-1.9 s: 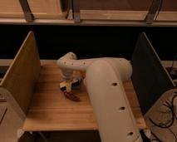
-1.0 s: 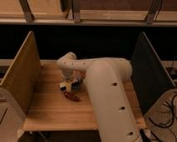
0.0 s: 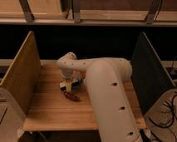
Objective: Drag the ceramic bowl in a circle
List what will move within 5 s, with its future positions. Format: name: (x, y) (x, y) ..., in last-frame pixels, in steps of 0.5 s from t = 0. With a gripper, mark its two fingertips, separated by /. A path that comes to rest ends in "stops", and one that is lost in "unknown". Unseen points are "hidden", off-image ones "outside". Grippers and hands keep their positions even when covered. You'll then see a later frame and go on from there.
orange ceramic bowl: (91, 72) hidden (91, 72) (91, 72) (91, 72) (91, 72) (91, 72) (92, 70) (94, 69) (97, 69) (100, 70)
translucent plastic cup: (91, 84) hidden (91, 84) (91, 84) (91, 84) (91, 85) (91, 86) (91, 86) (91, 86) (92, 87) (93, 88)
robot's right gripper: (68, 92)/(65, 78) (65, 85)/(60, 71) (68, 71)/(61, 57) (81, 70)/(81, 55) (88, 75)/(92, 60) (86, 79)/(90, 65) (87, 81)/(91, 67) (87, 81)/(89, 74) (88, 75)/(88, 74) (87, 79)/(88, 78) (95, 78)/(96, 77)

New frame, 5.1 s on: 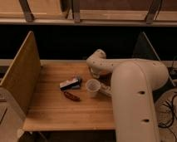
orange ceramic bowl: (100, 70) (95, 71) (90, 72) (91, 73) (89, 71) (80, 71) (81, 75) (88, 77) (87, 73) (80, 70) (71, 76)
translucent plastic cup: (93, 88) (93, 88) (93, 88) (94, 89) (95, 90) (95, 90) (95, 90) stops
blue packet: (76, 83) (76, 84) (76, 84) (76, 84) (76, 84) (76, 85) (77, 86) (77, 86) (77, 86) (77, 86) (77, 88)
robot's right gripper: (96, 77)/(96, 76) (86, 73)/(86, 72) (80, 76)/(80, 76) (90, 80)/(90, 79) (85, 77)/(85, 76) (73, 76)/(73, 75) (81, 81)/(81, 80) (88, 83)/(88, 82) (84, 78)/(84, 78) (77, 72)/(77, 71) (69, 82)/(69, 81)

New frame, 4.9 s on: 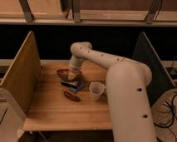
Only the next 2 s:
orange ceramic bowl: (69, 75) (76, 82) (87, 76) (86, 75) (85, 75)
black and white box: (70, 84) (71, 90) stops
blue packet: (76, 86) (78, 93) stops
reddish-brown sausage: (72, 96) (68, 101) stops
white printed carton: (108, 91) (108, 91) (113, 93) stops
robot's right gripper: (69, 79)/(69, 78) (76, 88)/(76, 87) (84, 82)/(84, 81) (83, 81)/(83, 79) (83, 81)/(83, 80)

